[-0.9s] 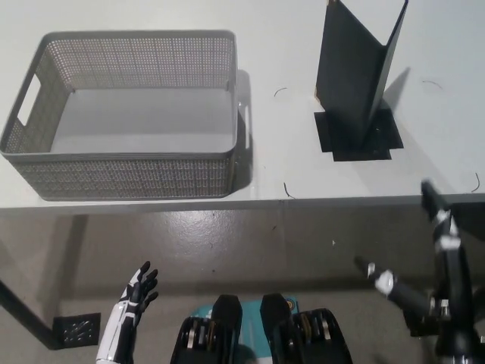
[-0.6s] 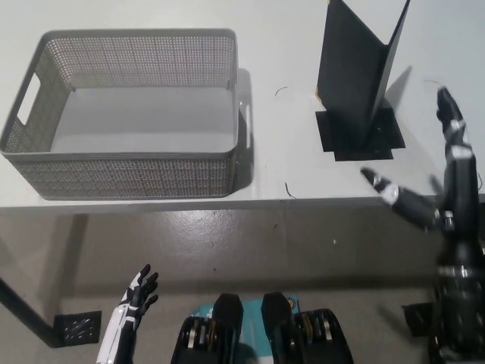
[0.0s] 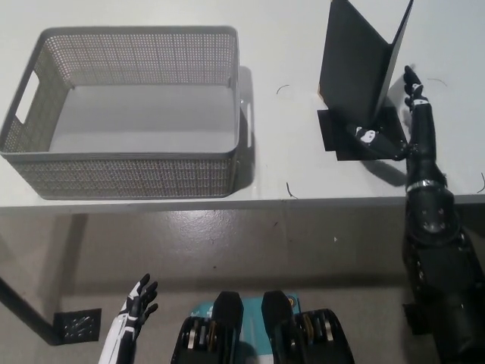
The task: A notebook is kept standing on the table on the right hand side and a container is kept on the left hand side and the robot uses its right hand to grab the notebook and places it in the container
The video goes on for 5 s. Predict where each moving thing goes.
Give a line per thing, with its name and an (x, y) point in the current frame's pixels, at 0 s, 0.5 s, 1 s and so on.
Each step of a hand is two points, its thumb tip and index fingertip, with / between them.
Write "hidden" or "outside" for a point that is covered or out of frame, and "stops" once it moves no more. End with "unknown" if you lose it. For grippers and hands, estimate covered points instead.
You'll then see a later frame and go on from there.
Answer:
black notebook: (358, 64) (357, 61) (365, 85) (357, 38) (240, 5) (137, 46) (155, 42) (192, 106) (193, 113) stops
left robot hand: (137, 297)/(148, 275) (138, 301)/(149, 278) (138, 309)/(149, 287) (137, 310)/(148, 288) (137, 313)/(148, 291) (141, 318)/(152, 295) (150, 324)/(162, 299) (156, 326)/(167, 301) (157, 330)/(167, 306) (157, 341)/(166, 317) (155, 344)/(164, 321)
right robot hand: (349, 127)/(407, 67) (338, 86)/(392, 52) (380, 72)/(402, 77) (380, 27)/(402, 33) outside (115, 15)/(164, 2) (143, 3)/(195, 0) (129, 0)/(199, 0) (177, 0)/(261, 0) (288, 117)/(347, 46) (374, 300)/(442, 237)

